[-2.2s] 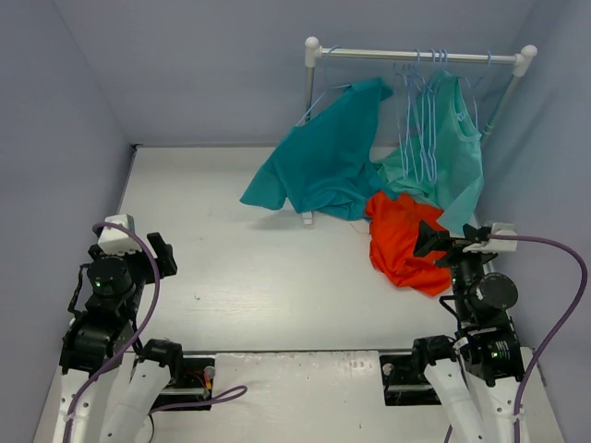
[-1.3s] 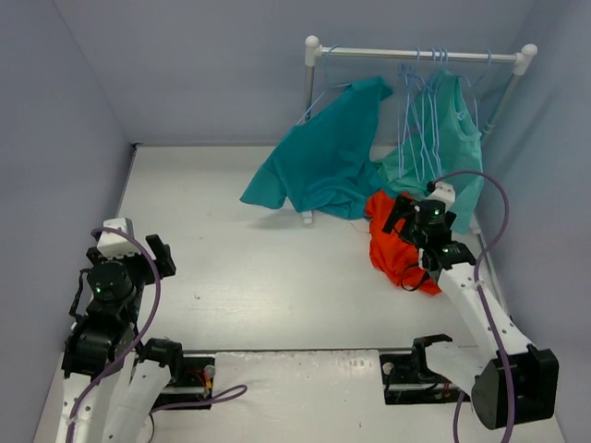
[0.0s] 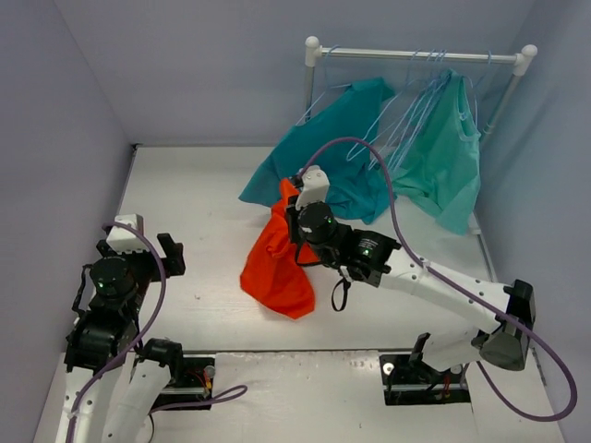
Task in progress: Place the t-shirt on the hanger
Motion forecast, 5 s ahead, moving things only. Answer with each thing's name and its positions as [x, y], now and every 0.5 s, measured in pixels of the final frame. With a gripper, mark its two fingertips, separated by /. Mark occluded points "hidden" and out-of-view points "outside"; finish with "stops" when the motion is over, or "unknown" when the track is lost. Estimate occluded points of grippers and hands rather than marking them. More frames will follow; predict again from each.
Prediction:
orange t-shirt: [281, 258] [260, 254] [265, 255] [265, 255] [265, 255] [264, 254] [264, 253] [256, 253] [254, 270] [255, 286] [255, 286]
light blue wire hanger: [392, 112] [393, 113] [395, 114] [401, 117] [406, 120] stops
robot's left gripper: [146, 246]/[179, 243] [180, 240]/[209, 244] [224, 251]/[249, 258] [260, 264]/[280, 271] [256, 262]/[276, 269] [269, 261]/[271, 261] [262, 247]/[262, 247] [227, 218]/[227, 218] [209, 248]/[233, 255] [244, 274]/[267, 282] [254, 279]/[275, 288]
robot's right gripper: [289, 214]/[289, 214] [256, 218]/[279, 211] [315, 214]/[330, 209] [315, 258]/[323, 254] [300, 270]/[312, 263] [295, 266]/[306, 261] [304, 249]/[304, 249] [312, 186]/[312, 186] [318, 247]/[318, 247] stops

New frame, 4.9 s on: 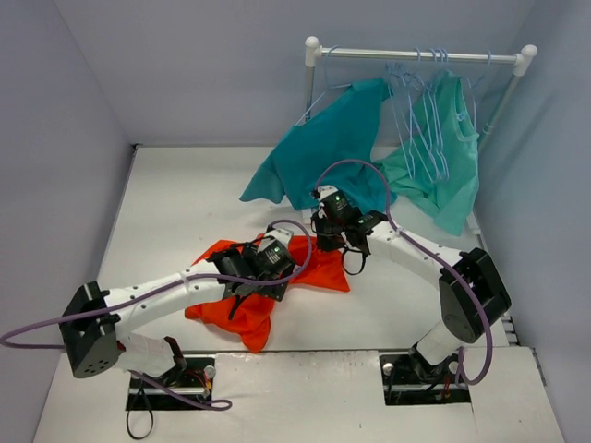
orange t-shirt: [255, 286] [256, 285] [259, 206] [298, 199] [280, 256] [281, 264] stops
robot's left gripper: [253, 279]/[276, 287] [261, 268]/[261, 268] [187, 154]/[187, 154] [219, 165]/[219, 165] [231, 277]/[231, 277] [228, 261]/[244, 264] [205, 226]/[233, 231] [188, 243]/[216, 247] stops
robot's right gripper: [319, 247]/[319, 247] [324, 242]/[324, 242] [345, 138]/[345, 138] [339, 130]/[339, 130] [339, 263]/[339, 263] [335, 256]/[340, 254] [336, 196]/[353, 191] [386, 125]/[405, 124] [388, 137]/[400, 138] [388, 147]/[396, 147] [391, 153]/[396, 153]

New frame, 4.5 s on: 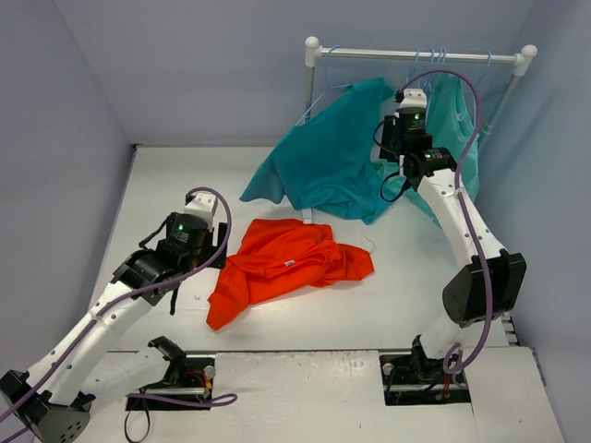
light blue wire hanger: [408, 120] [408, 120] [408, 120] [404, 118] [408, 109] [407, 120] [397, 159] [384, 178] [376, 183] [374, 188] [372, 193]
robot's left gripper: [192, 244]/[219, 248] [192, 244]/[220, 248] [193, 244]/[221, 249] [195, 245]/[222, 250] [196, 245]/[223, 250] [196, 246]/[223, 250] [207, 250]/[233, 255] [228, 275]/[237, 275] [222, 223]/[223, 223] [211, 217]/[231, 223] [248, 222]/[271, 226]
robot's right gripper: [388, 147]/[396, 147] [391, 153]/[396, 153] [393, 153]/[396, 153] [397, 145]/[397, 145] [401, 140]/[401, 140] [410, 143]/[410, 143] [401, 191]/[401, 191] [391, 212]/[391, 212] [385, 217]/[385, 217] [384, 222]/[384, 222] [384, 226]/[384, 226]

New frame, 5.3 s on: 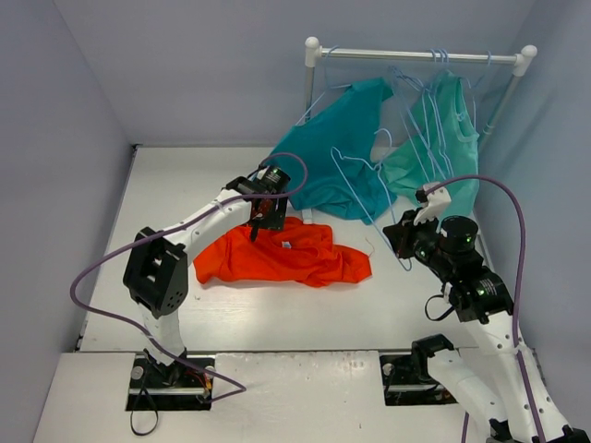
orange t-shirt: [279, 254] [279, 254] [279, 254] [276, 252] [270, 249] [267, 248] [267, 248] [267, 247] [269, 245] [271, 241] [271, 237]
light blue wire hanger: [371, 194] [370, 195] [370, 195] [356, 202] [329, 222] [309, 234] [295, 236] [283, 234] [274, 227] [271, 220] [267, 212]
robot's left gripper: [249, 225]/[272, 229] [253, 233]/[269, 236] [256, 239]/[261, 239] [249, 235]/[249, 235] [233, 224]/[233, 224] [230, 217]/[230, 217] [229, 219]/[229, 219] [231, 218]/[231, 218] [235, 212]/[235, 212] [234, 204]/[234, 204] [242, 190]/[242, 190]
robot's right gripper: [384, 228]/[384, 228] [383, 229]/[383, 229] [383, 230]/[383, 230] [375, 235]/[375, 235] [353, 255]/[353, 255] [340, 263]/[340, 263] [325, 266]/[325, 266] [316, 263]/[316, 263] [306, 258]/[306, 258] [302, 252]/[302, 252] [298, 247]/[298, 247]

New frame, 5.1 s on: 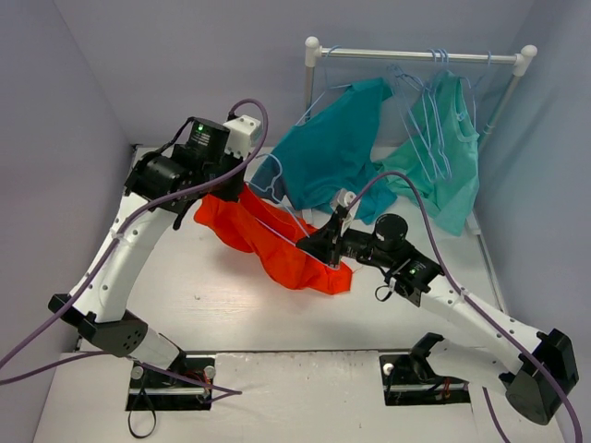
orange t-shirt: [271, 236] [266, 234] [259, 229] [257, 225] [253, 222] [247, 223] [247, 230] [246, 237] [242, 244] [238, 251] [234, 257]
light blue wire hanger: [266, 209] [260, 200] [253, 191] [252, 182] [250, 178] [246, 181] [245, 191] [244, 200] [243, 211] [238, 217] [227, 215]
robot's left gripper: [242, 188]/[242, 188] [245, 181]/[245, 181] [255, 180]/[255, 180] [271, 184]/[271, 184] [246, 168]/[267, 187] [199, 159]/[224, 181] [196, 147]/[219, 174] [222, 170]/[235, 194] [232, 196]/[233, 198] [237, 212]/[237, 212] [225, 207]/[225, 207]
robot's right gripper: [297, 244]/[297, 244] [293, 236]/[293, 236] [289, 227]/[289, 227] [289, 219]/[289, 219] [290, 209]/[290, 209] [286, 211]/[286, 211] [284, 219]/[284, 219] [283, 224]/[283, 224] [288, 224]/[288, 224] [293, 223]/[294, 215] [305, 205]/[320, 200]

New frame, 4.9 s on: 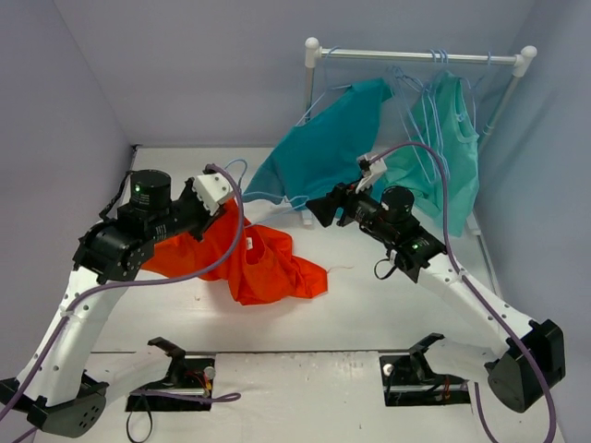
orange t-shirt: [234, 258] [234, 257] [234, 259] [235, 262] [237, 264] [239, 262] [246, 252] [246, 249] [248, 250] [251, 250] [255, 248]
light blue wire hanger: [227, 215] [228, 212] [228, 215] [229, 227] [230, 237] [232, 240] [240, 229] [239, 231] [242, 235] [246, 238] [247, 238]
robot's left gripper: [224, 209]/[224, 209] [228, 207]/[228, 207] [227, 211]/[227, 211] [224, 222]/[224, 222] [220, 234]/[220, 234] [216, 239]/[216, 239] [231, 225]/[231, 225] [235, 219]/[235, 219] [243, 236]/[243, 236] [247, 239]/[247, 239] [240, 238]/[240, 238]
robot's right gripper: [308, 202]/[324, 196] [268, 240]/[282, 239] [268, 252]/[272, 252] [288, 242]/[288, 242] [307, 233]/[307, 233] [317, 226]/[317, 226] [302, 209]/[302, 209] [280, 207]/[280, 207] [284, 210]/[284, 210] [289, 200]/[289, 200] [300, 191]/[300, 191]

